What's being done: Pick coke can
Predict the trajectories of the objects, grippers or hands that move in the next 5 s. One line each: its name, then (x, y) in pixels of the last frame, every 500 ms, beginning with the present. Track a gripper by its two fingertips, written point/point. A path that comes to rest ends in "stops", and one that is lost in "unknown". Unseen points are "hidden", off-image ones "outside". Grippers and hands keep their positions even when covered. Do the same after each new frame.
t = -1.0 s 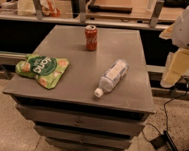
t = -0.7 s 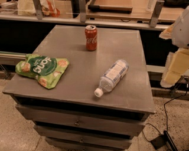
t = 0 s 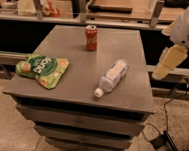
robot gripper with yellow fingers: (156, 76)/(163, 32) (147, 68)/(163, 30) (138, 59)/(163, 29) (130, 53)/(155, 26) (127, 51)/(152, 25) (115, 43)/(140, 23) (108, 40)/(132, 22) (101, 39)/(123, 23) (96, 40)/(115, 25) (93, 41)/(111, 25) (90, 40)/(106, 25)

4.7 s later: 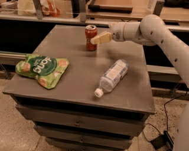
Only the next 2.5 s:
red coke can: (91, 38) (91, 38) (92, 36) (93, 34) (96, 24) (98, 15)
robot gripper with yellow fingers: (92, 41)/(109, 24) (89, 40)/(105, 25) (88, 37)/(98, 26) (88, 34)/(93, 25) (91, 24)/(96, 16) (93, 14)/(98, 7)

